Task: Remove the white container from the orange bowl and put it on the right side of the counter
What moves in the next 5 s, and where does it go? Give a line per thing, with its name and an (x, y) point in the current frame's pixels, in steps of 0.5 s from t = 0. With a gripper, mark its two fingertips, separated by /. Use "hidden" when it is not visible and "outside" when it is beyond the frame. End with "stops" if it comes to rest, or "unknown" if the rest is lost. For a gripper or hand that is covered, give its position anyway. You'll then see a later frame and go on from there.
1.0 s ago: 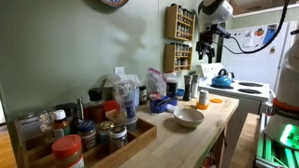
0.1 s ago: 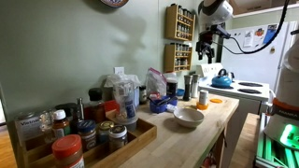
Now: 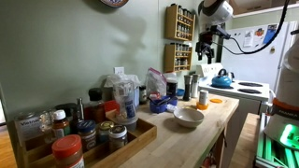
white container: (203, 99) (203, 99) (203, 99) (203, 99) (203, 99) (203, 99) (204, 96) (205, 92) (205, 86) (204, 79) (205, 81)
gripper: (209, 64)/(201, 61) (213, 71)/(204, 68) (214, 73)/(205, 70) (210, 81)/(202, 79) (208, 87)/(200, 87) (209, 90)/(202, 92) (207, 95)/(202, 96) (207, 94)/(202, 95) (208, 75)/(204, 74) (208, 75)/(203, 74) (214, 79)/(208, 78)

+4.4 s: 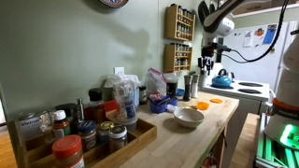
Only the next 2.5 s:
white container: (203, 78) (205, 81) (206, 83) (208, 86) (208, 89) (209, 90)
gripper: (208, 75)/(203, 75) (213, 77)/(207, 77) (214, 80)/(208, 79) (212, 83)/(207, 83) (213, 85)/(207, 85) (214, 83)/(204, 83)

